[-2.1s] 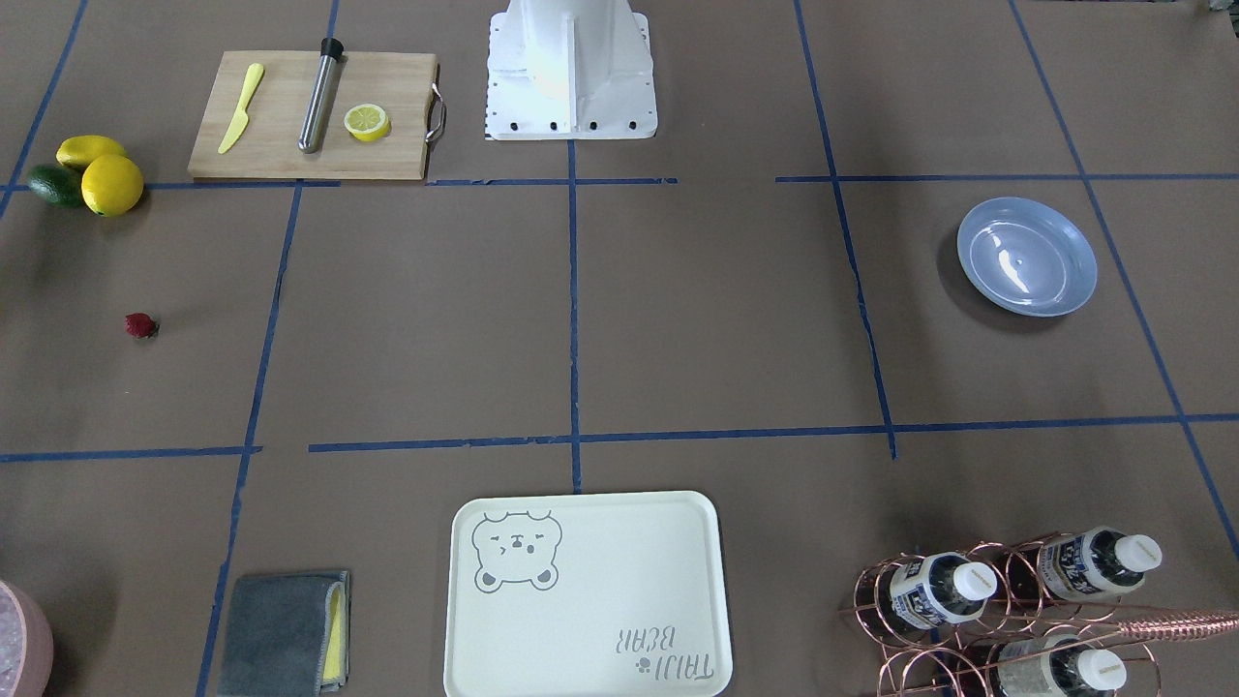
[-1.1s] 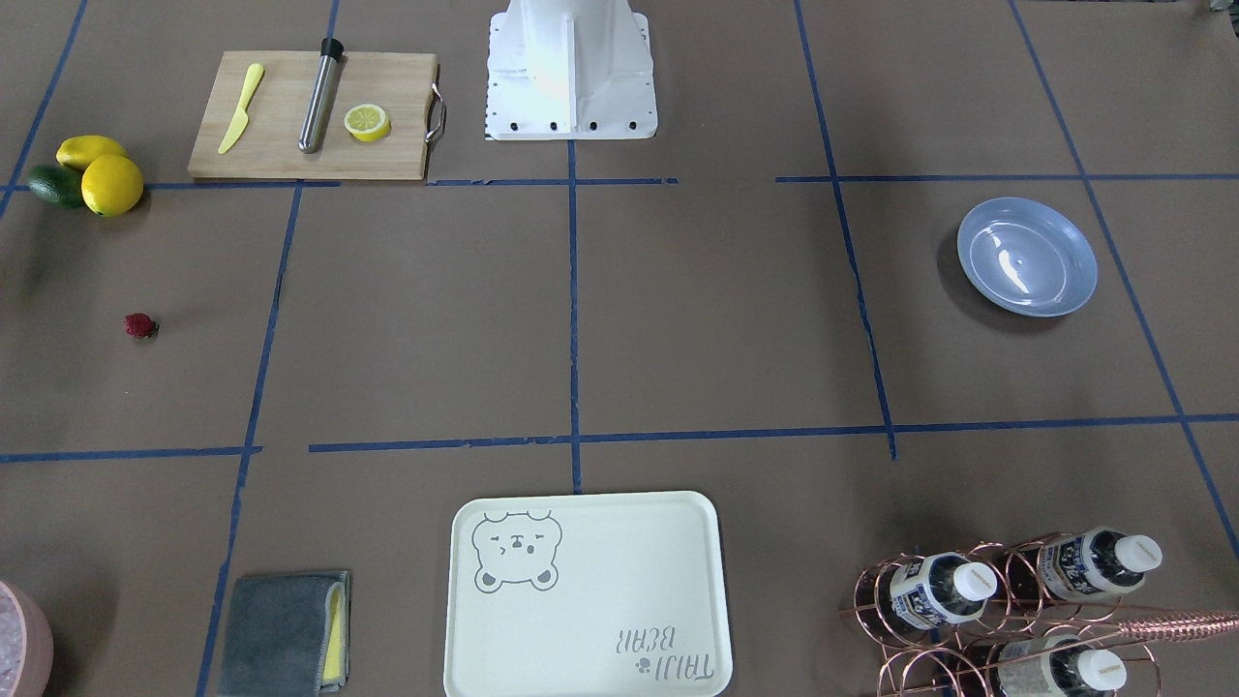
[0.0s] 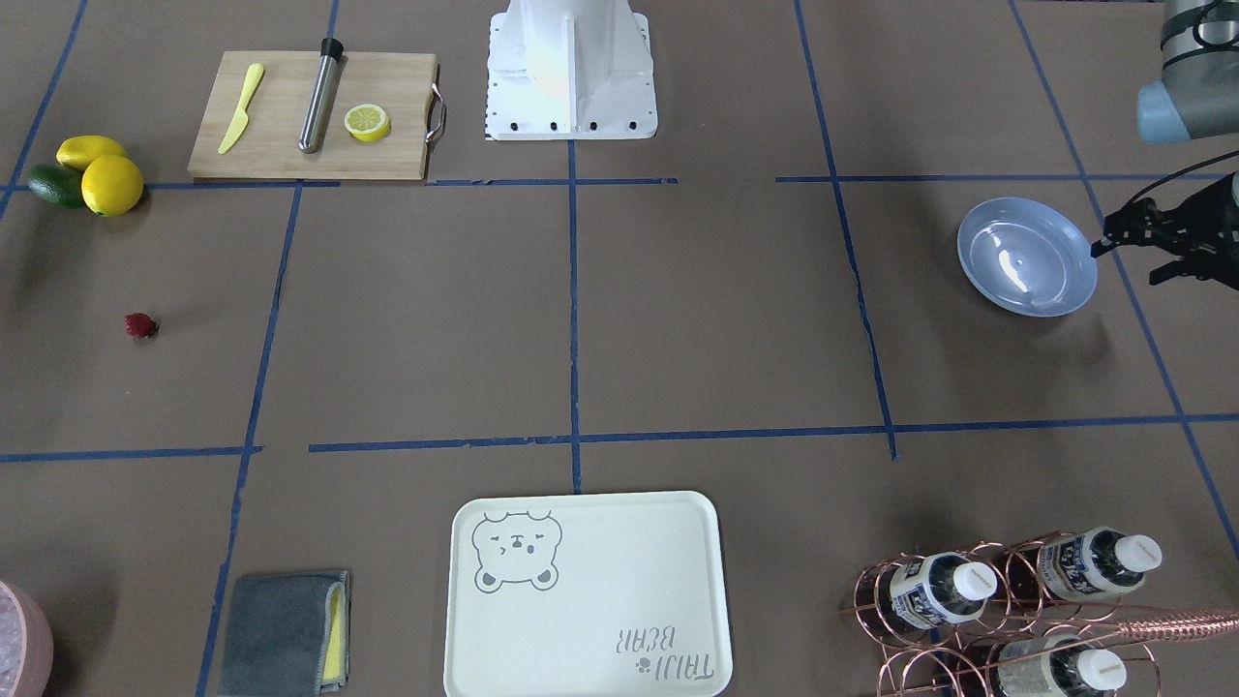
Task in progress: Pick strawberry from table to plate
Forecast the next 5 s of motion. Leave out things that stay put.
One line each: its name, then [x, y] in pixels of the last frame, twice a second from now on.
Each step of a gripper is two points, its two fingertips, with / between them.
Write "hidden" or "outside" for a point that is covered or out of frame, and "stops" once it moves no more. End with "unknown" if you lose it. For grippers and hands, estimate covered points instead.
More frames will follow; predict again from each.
blue plate: [1026, 256] [1026, 256] [1026, 256] [1026, 256] [922, 263] [803, 272] [687, 282] [602, 299] [585, 304] [575, 307] [569, 310]
robot's left gripper: [1148, 279]/[1094, 253] [1126, 294]/[1071, 274] [1114, 294]/[1069, 277] [1095, 291]/[1072, 283] [1072, 286]/[1068, 285] [990, 271]/[987, 270] [756, 281]/[753, 281] [667, 292]/[664, 292] [641, 296]/[638, 296] [641, 301]/[625, 300] [657, 290]/[601, 280]
robot's right gripper: outside outside outside outside outside outside outside outside outside [34, 266]/outside [157, 312]/[84, 324]

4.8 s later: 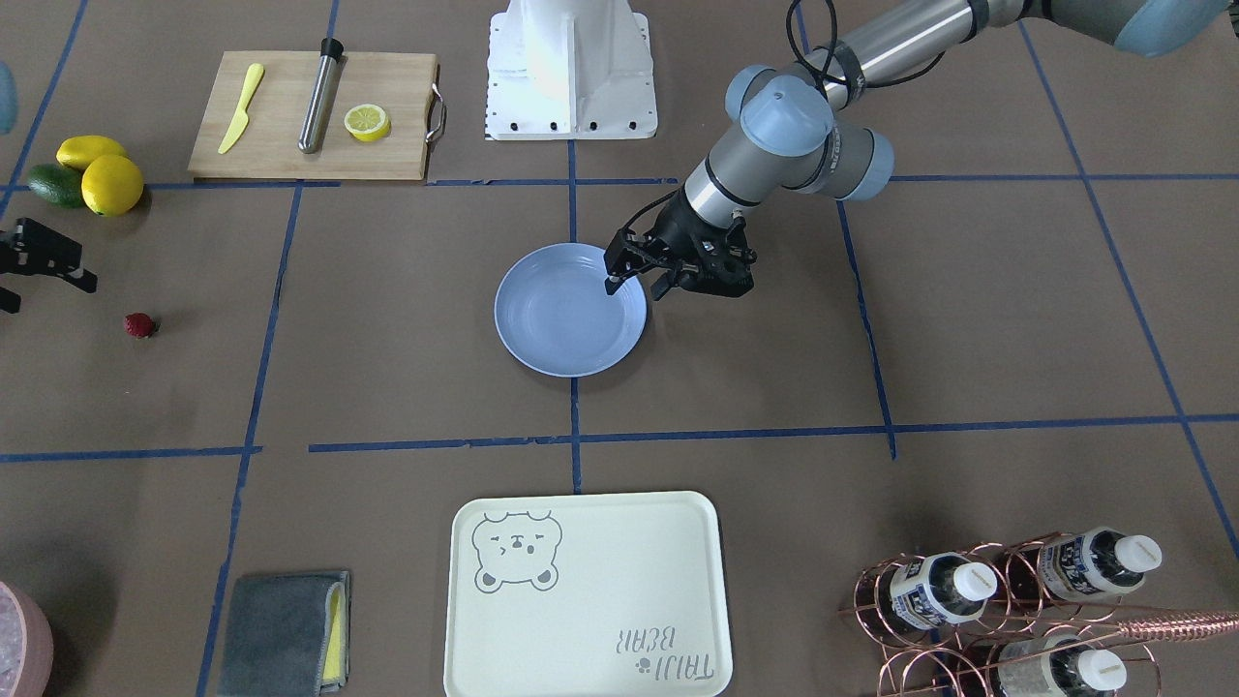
red strawberry: [139, 325] [139, 325] [139, 325] [201, 315] [286, 302] [423, 289] [557, 286] [568, 302] [574, 312] stops
robot's left gripper: [651, 294]/[607, 287] [656, 289]/[600, 279] [659, 293]/[603, 284] [660, 293]/[604, 284] [672, 286]/[616, 275] [760, 298]/[705, 287] [802, 296]/[746, 284] stops
robot's right gripper: [125, 301]/[52, 317] [173, 318]/[103, 327] [172, 323]/[108, 330] [158, 330]/[129, 333] [222, 319]/[198, 322] [463, 285]/[441, 287] [588, 300]/[566, 300] [598, 323]/[577, 322] [591, 328]/[569, 327] [582, 329]/[561, 326] [596, 323]/[548, 318]

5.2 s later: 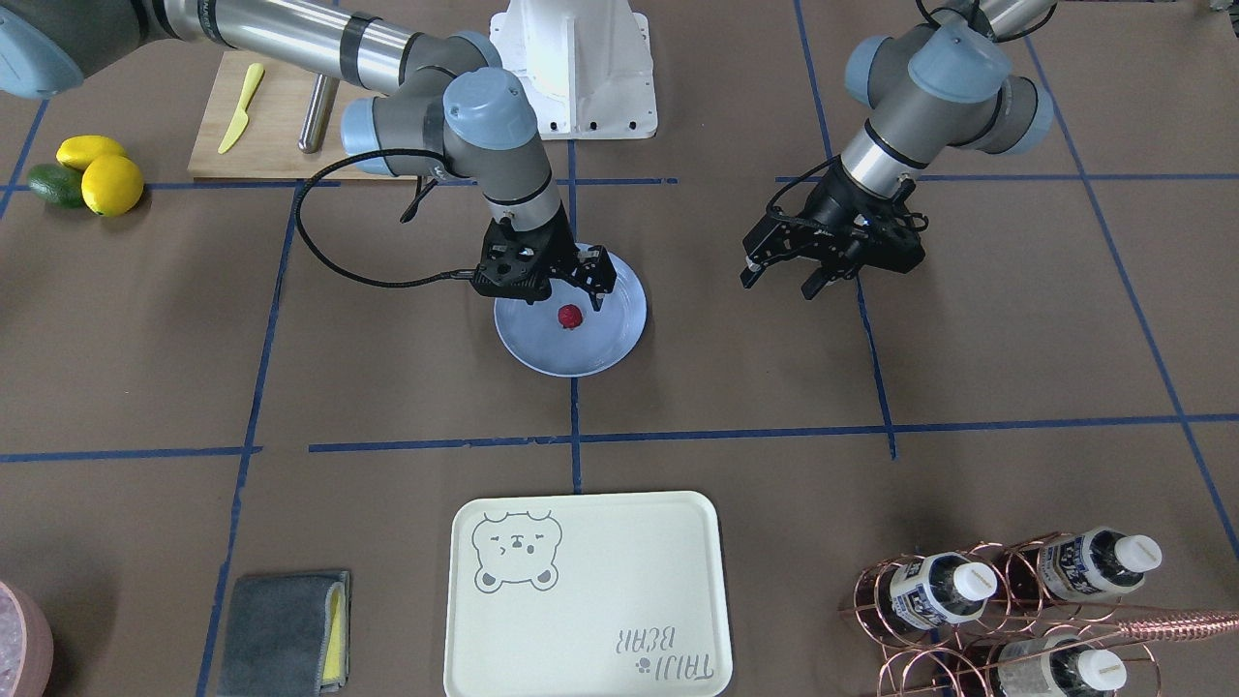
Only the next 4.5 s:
robot's left gripper: [801, 296]/[745, 284] [841, 293]/[784, 281] [960, 296]/[897, 276] [1154, 269]/[1082, 243] outside/[1230, 223] outside/[1227, 204] outside/[1230, 217] outside stops
robot's right gripper: [598, 314]/[536, 308] [420, 292]/[349, 293] [52, 327]/outside outside outside outside outside outside outside outside

